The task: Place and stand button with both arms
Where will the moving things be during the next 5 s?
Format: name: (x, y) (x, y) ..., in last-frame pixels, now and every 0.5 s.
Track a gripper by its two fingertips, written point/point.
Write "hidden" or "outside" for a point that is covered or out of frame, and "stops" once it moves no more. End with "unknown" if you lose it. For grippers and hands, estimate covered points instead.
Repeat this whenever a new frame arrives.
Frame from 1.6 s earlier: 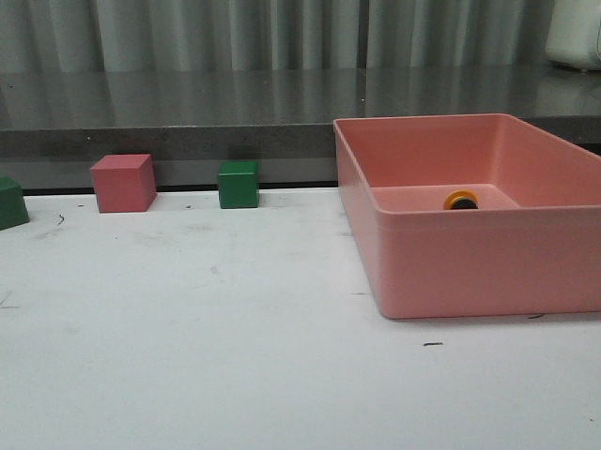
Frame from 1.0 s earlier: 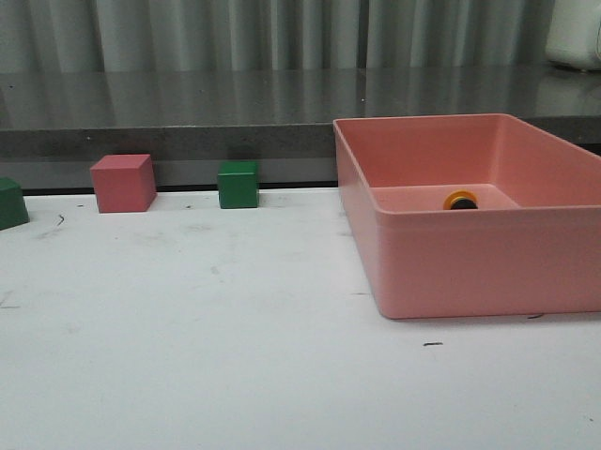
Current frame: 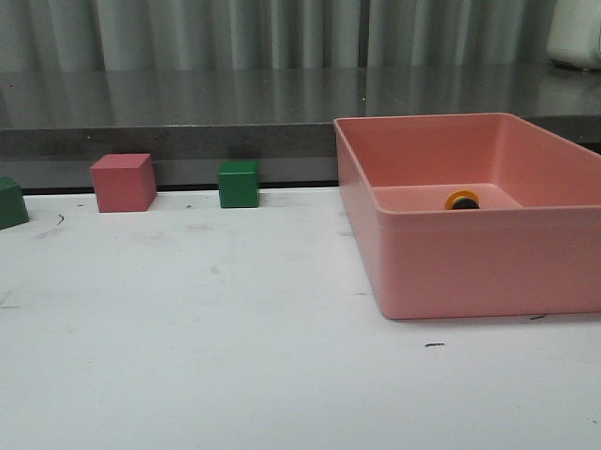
yellow-capped push button: (467, 218) (467, 218) (467, 218) (467, 218) (467, 218) (467, 218) (467, 218) (467, 218) (467, 218) (467, 218) (472, 185)
robot's right gripper: outside outside outside outside outside outside outside (479, 42)/(550, 50) (442, 160)/(507, 164) (437, 223)/(499, 227) (447, 223)/(482, 225)

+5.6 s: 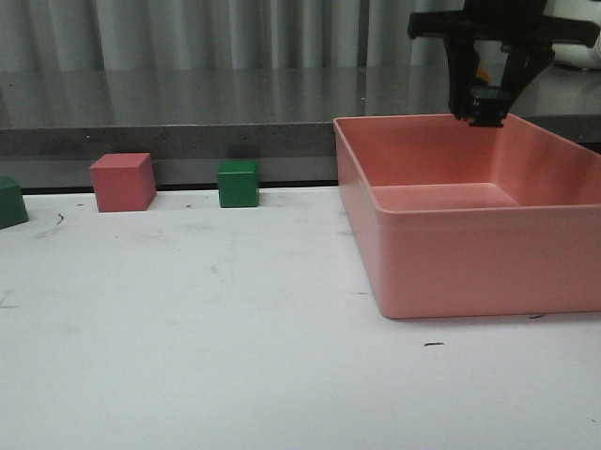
yellow-capped push button: (485, 98) (447, 26) (321, 9) (190, 68) (167, 199) (171, 257) (176, 285) stops
robot's right gripper: (456, 112)/(494, 115) (421, 24)/(461, 29) (271, 15)/(317, 25) (134, 86)/(191, 93) (133, 218)/(183, 220) (148, 296)/(192, 297) (144, 300)/(202, 301) (140, 195)/(191, 198) (169, 73)/(169, 73) outside outside

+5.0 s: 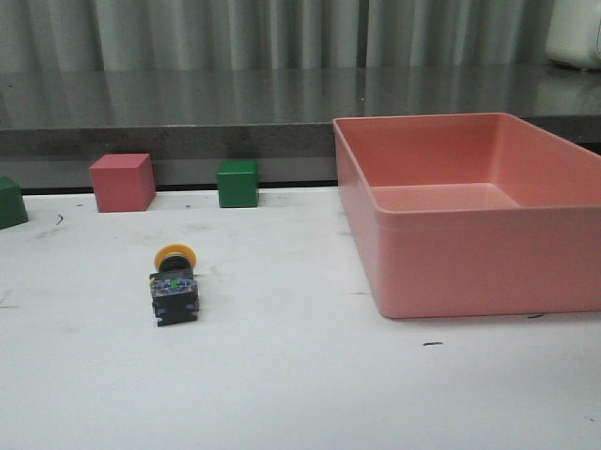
yellow-capped push button: (176, 285) (176, 285) (176, 285) (176, 285) (176, 285) (176, 285) (176, 285) (176, 285) (175, 286) (179, 243) (155, 163)
robot's left gripper: outside outside outside outside outside outside/(61, 62) (83, 213)/(171, 202) (143, 279)/(220, 270) (152, 305)/(212, 300) (173, 285)/(209, 281) (150, 147)/(185, 146)

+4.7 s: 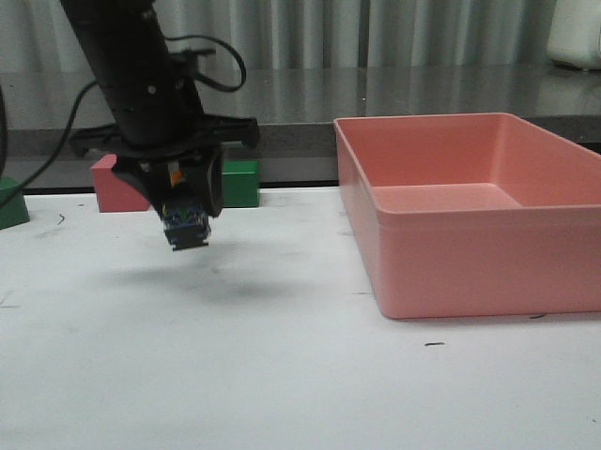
yellow-capped push button: (183, 209) (132, 129) (84, 147) (103, 195) (113, 255) (111, 261) (110, 267) stops
robot's left gripper: (182, 217)/(216, 215) (140, 131)/(173, 135) (88, 153)/(118, 160) (112, 205)/(140, 210) (119, 265)/(147, 274) (120, 265)/(150, 275) (117, 268)/(155, 281) (125, 240)/(166, 257) (90, 110)/(133, 107) outside outside

